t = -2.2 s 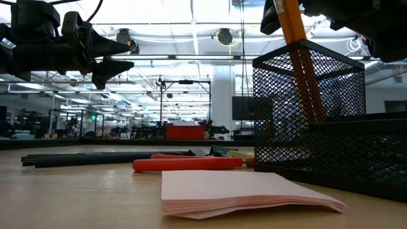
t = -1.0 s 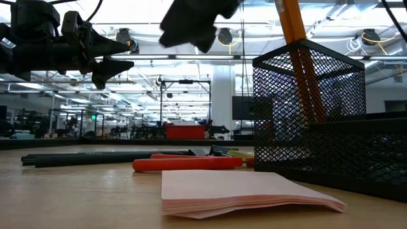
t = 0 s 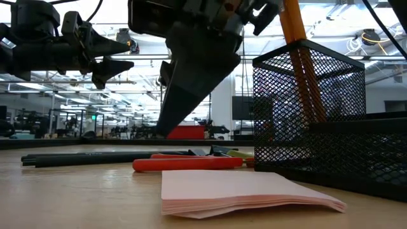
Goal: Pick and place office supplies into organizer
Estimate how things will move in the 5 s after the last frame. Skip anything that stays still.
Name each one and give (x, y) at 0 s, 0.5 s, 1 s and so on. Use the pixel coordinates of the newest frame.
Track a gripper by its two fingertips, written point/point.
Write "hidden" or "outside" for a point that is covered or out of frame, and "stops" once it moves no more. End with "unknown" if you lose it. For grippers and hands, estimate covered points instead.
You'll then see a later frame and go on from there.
red-handled scissors: (198, 163) (197, 162) (187, 161) (166, 119) (190, 40) hidden hidden (320, 14) (316, 32) (306, 54) (291, 61)
yellow eraser: (240, 155) (240, 155) (217, 153) (205, 151) stops
black binder clip with silver handles: (202, 155) (202, 155) hidden (186, 154) stops
robot's right gripper: (178, 133)/(174, 136) (179, 174)/(174, 172) (174, 176)/(173, 175) (141, 136)/(141, 136) outside outside outside outside outside outside (303, 1)/(295, 12)

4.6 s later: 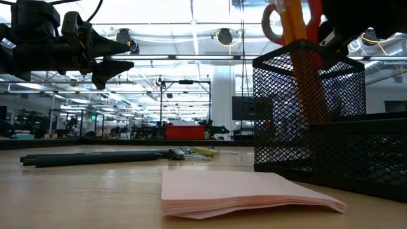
red-handled scissors: (304, 57) (288, 62) stops
robot's right gripper: outside outside/(295, 12) outside outside/(265, 3) (235, 57)/(233, 65) (217, 115)/(216, 116) (216, 141)/(216, 140) (215, 141)/(215, 139) (215, 157)/(215, 155) (223, 164)/(223, 161) (206, 150)/(207, 149)

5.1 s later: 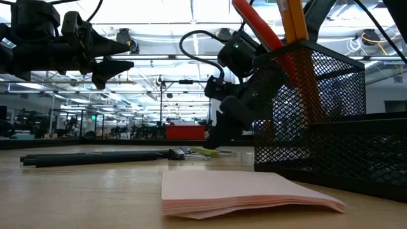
red-handled scissors: (286, 62) (286, 62) (286, 62) (286, 62) (286, 62) (286, 62) (279, 66) stops
black binder clip: (215, 149) (205, 106) hidden hidden hidden hidden hidden hidden hidden hidden hidden
robot's right gripper: (207, 148)/(207, 147) (197, 100)/(198, 102) outside outside outside (392, 43)/(347, 62) (374, 57)/(327, 76) outside outside outside (200, 26)/(211, 37)

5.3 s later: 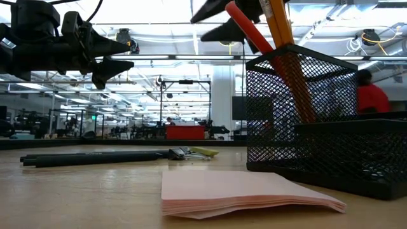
robot's right gripper: (193, 21)/(202, 36) outside/(195, 14) (199, 83)/(212, 91) (199, 107)/(216, 115) (204, 121)/(220, 125) (207, 139)/(223, 142) (206, 151)/(222, 152) (181, 133)/(196, 138) (190, 137)/(206, 141) (192, 135)/(209, 139) (200, 141)/(205, 141)

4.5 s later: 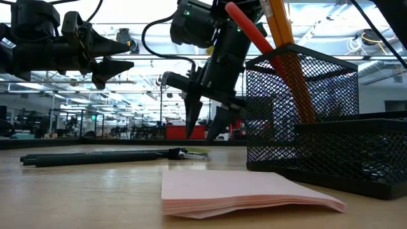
yellow eraser: (196, 151) (196, 151) (196, 151) (196, 151) (195, 150) (193, 149) (192, 149) (192, 149) (191, 149) (193, 124) (196, 82)
robot's right gripper: (192, 135)/(209, 139) (200, 141)/(205, 141) (199, 143)/(203, 141) (201, 143)/(204, 144) (198, 142)/(203, 143) (203, 153)/(207, 153) (194, 151)/(200, 150) (191, 148)/(198, 148) (193, 147)/(195, 147) (193, 143)/(194, 143) (199, 82)/(200, 82)

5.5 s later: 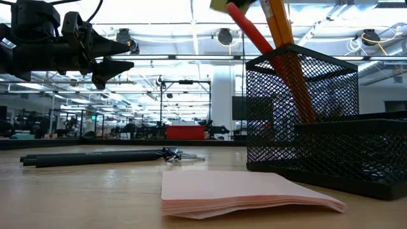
yellow eraser: (228, 6) hidden hidden hidden (397, 48) (387, 88) (379, 74) (375, 69) (365, 99) (357, 153) (357, 153)
robot's right gripper: (232, 10)/(232, 11) outside outside outside outside (390, 92)/(379, 99) (378, 80)/(355, 99) (402, 63)/(370, 92) (356, 65)/(356, 95) (358, 79)/(368, 106) (367, 56)/(371, 90)

